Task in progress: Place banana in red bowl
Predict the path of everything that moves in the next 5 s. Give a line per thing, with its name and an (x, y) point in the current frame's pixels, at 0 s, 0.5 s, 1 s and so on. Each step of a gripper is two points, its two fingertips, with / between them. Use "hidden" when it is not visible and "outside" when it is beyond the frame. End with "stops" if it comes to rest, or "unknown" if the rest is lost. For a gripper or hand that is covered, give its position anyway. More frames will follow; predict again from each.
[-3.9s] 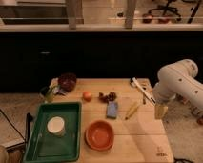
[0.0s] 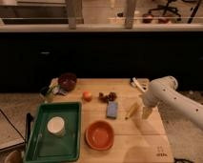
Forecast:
robot's right gripper: (145, 118)/(141, 99) (143, 119)/(139, 100) (141, 120)/(138, 101) (141, 121)/(136, 102) (141, 122)/(133, 103) (139, 123)/(130, 104) (139, 123)/(129, 105) (139, 123)/(130, 106) (138, 122)/(131, 108) (137, 121)/(131, 109) (136, 116)/(135, 114)

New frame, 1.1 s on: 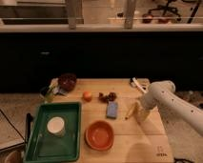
robot's right gripper: (141, 120)/(138, 101) (141, 121)/(135, 102) (140, 122)/(132, 103) (139, 123)/(129, 105) (139, 124)/(130, 106) (139, 123)/(130, 106) (138, 121)/(131, 109) (137, 120)/(132, 110) (135, 116)/(135, 115) (138, 114)/(137, 113) (138, 112)/(138, 111)

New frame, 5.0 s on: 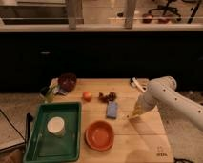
yellow banana: (135, 111) (132, 112) (129, 114) (126, 116) (123, 118) (120, 119) (117, 121) (113, 123) (110, 124) (107, 126) (104, 128)
robot's right gripper: (138, 112)/(138, 111) (137, 112)/(136, 111) (134, 113)/(133, 112) (130, 114)/(129, 113) (125, 116)/(123, 115) (121, 119)/(120, 118) (118, 121)/(117, 120) (114, 124)/(113, 123) (111, 125)/(110, 125) (108, 127)/(106, 126) (106, 126)/(105, 126)

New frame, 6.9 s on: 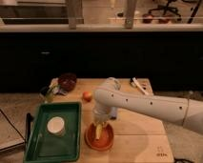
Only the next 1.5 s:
robot's right gripper: (100, 127)/(99, 126) (98, 128)/(96, 128) (104, 129)/(91, 129) (109, 129)/(86, 129)

